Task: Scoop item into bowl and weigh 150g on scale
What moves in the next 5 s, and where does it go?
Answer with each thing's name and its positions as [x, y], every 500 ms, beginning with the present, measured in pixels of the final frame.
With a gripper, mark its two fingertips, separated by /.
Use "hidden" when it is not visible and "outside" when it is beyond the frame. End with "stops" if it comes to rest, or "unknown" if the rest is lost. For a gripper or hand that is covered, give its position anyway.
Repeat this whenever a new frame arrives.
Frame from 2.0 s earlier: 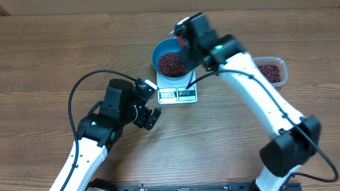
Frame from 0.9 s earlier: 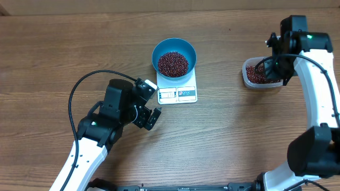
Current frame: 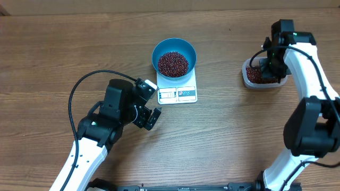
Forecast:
red measuring scoop: hidden hidden hidden hidden [259, 71] [269, 70] [266, 70] [256, 65] [227, 59] [199, 54] [185, 51]
robot's right gripper: [272, 77]/[272, 77] [273, 76]/[273, 76] [267, 76]/[267, 76] [255, 78]/[255, 78] [259, 77]/[259, 77] [270, 76]/[270, 76] [270, 76]/[270, 76] [263, 73]/[263, 73] [232, 63]/[232, 63] [201, 58]/[201, 58] [191, 58]/[191, 58]

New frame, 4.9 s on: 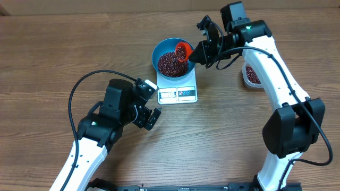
red measuring scoop: [185, 52] [184, 49] [185, 48] [182, 49] [180, 50] [178, 51] [179, 50] [180, 49] [180, 49] stops
robot's right gripper: [191, 59]/[191, 59] [189, 56]/[189, 56] [190, 55]/[190, 55] [185, 58]/[185, 58] [185, 58]/[185, 58] [184, 58]/[184, 58] [185, 57]/[185, 57] [186, 57]/[186, 57] stops

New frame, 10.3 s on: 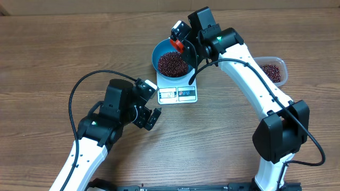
red measuring scoop: [178, 46] [177, 46] [193, 44] [215, 45] [262, 51] [266, 70] [261, 73] [253, 72] [257, 70] [261, 68] [239, 57]
robot's right gripper: [187, 53]/[187, 53] [187, 52]/[187, 52] [187, 55]/[187, 55] [226, 52]/[226, 52] [268, 60]/[268, 60] [268, 76]/[268, 76] [262, 80]/[262, 80] [253, 79]/[253, 79] [259, 79]/[259, 79] [267, 75]/[267, 75] [248, 63]/[248, 63]

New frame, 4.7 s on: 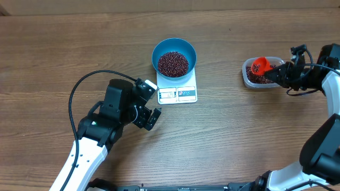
red measuring scoop: [262, 67] [224, 51] [190, 56] [185, 53] [185, 49] [185, 47] [184, 46] [184, 46] [184, 46] [184, 45] [199, 49]
robot's right gripper: [265, 74]/[265, 74] [227, 61]/[227, 61] [192, 66]/[192, 66] [190, 62]/[190, 62] [191, 58]/[191, 58] [192, 57]/[192, 57] [191, 57]/[191, 57] [191, 56]/[191, 56] [191, 56]/[191, 56] [191, 56]/[191, 56] [197, 55]/[197, 55]

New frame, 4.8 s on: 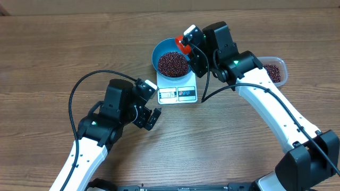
red measuring scoop: [184, 45] [223, 55] [262, 65] [263, 68] [256, 71] [254, 71] [255, 71] [259, 71] [260, 64] [239, 53] [212, 50]
robot's right gripper: [191, 56]/[191, 56] [243, 53]/[243, 53] [273, 72]/[273, 72] [263, 78]/[263, 78] [257, 77]/[257, 77] [259, 79]/[259, 79] [251, 78]/[251, 78] [261, 77]/[261, 77] [266, 72]/[266, 72] [241, 63]/[241, 63] [204, 60]/[204, 60]

